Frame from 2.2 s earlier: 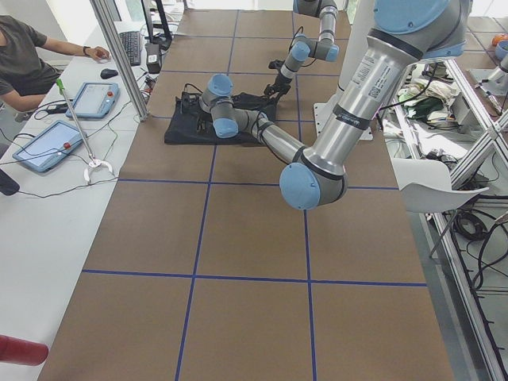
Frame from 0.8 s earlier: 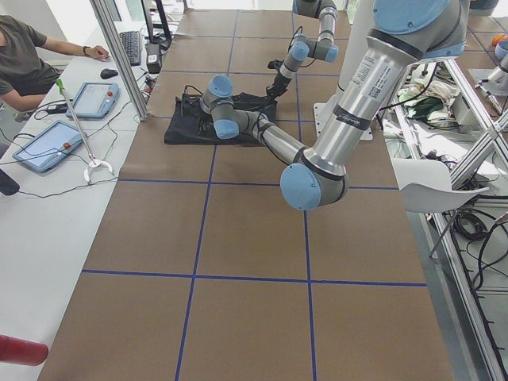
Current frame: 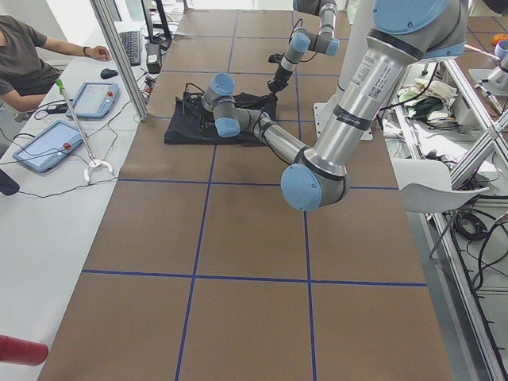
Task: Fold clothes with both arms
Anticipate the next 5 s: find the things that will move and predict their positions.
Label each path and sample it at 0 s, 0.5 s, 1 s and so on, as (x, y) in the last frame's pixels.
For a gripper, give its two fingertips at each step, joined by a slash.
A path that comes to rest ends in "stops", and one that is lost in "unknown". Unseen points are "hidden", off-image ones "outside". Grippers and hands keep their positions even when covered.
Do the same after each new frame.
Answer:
robot's left gripper: (200, 130)/(199, 114) (205, 131)/(204, 114) (206, 131)/(204, 114) (206, 131)/(204, 114) (206, 131)/(204, 115) (206, 131)/(204, 115) (206, 132)/(204, 115) (206, 132)/(204, 115) (206, 132)/(204, 115) (206, 131)/(204, 114) (212, 128)/(209, 111)

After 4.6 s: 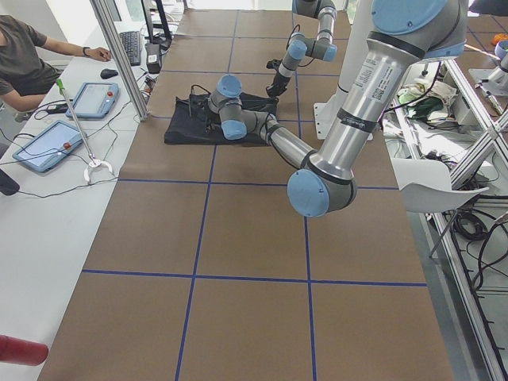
black garment: (221, 120) (224, 119) (226, 119) (228, 118) (228, 118) (228, 118) (231, 118) (238, 116) (239, 115) (231, 116) (226, 117)
robot's left gripper: (206, 131)/(204, 114) (218, 127)/(215, 110) (255, 132)/(249, 116) (275, 141)/(268, 128) (283, 142)/(277, 131) (286, 142)/(282, 133) (287, 136)/(287, 136) (297, 120)/(297, 120) (286, 102)/(285, 101) (242, 99)/(242, 98) (216, 113)/(215, 113)
robot's right gripper: (270, 101)/(271, 101) (272, 95)/(273, 95) (273, 93)/(274, 93) (274, 92)/(275, 92) (275, 93)/(275, 92) (275, 93)/(275, 93) (274, 92)/(275, 92) (278, 85)/(278, 85) (280, 69)/(281, 69) (252, 67)/(252, 67) (221, 80)/(221, 80)

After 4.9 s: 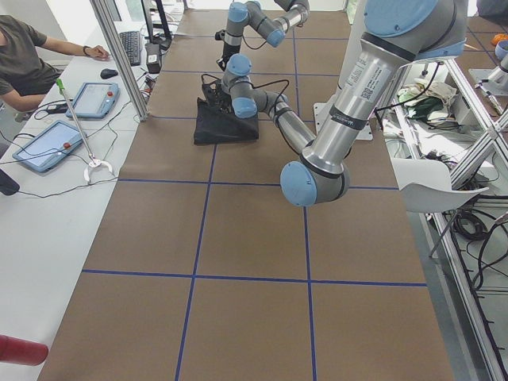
robot's left gripper: (222, 108)/(222, 107) (190, 123)/(189, 121) (174, 129)/(170, 112) (181, 142)/(182, 123) (183, 179)/(195, 162) (175, 221)/(193, 204) (187, 236)/(205, 215) (190, 236)/(208, 215) (191, 233)/(209, 213) (192, 229)/(210, 209) (200, 236)/(217, 214)
robot's right gripper: (229, 76)/(230, 76) (197, 91)/(200, 90) (178, 91)/(191, 87) (186, 72)/(198, 68) (211, 40)/(216, 34) (227, 14)/(228, 6) (238, 8)/(237, 0) (239, 8)/(238, 2) (240, 10)/(239, 3) (241, 9)/(240, 3) (250, 7)/outside

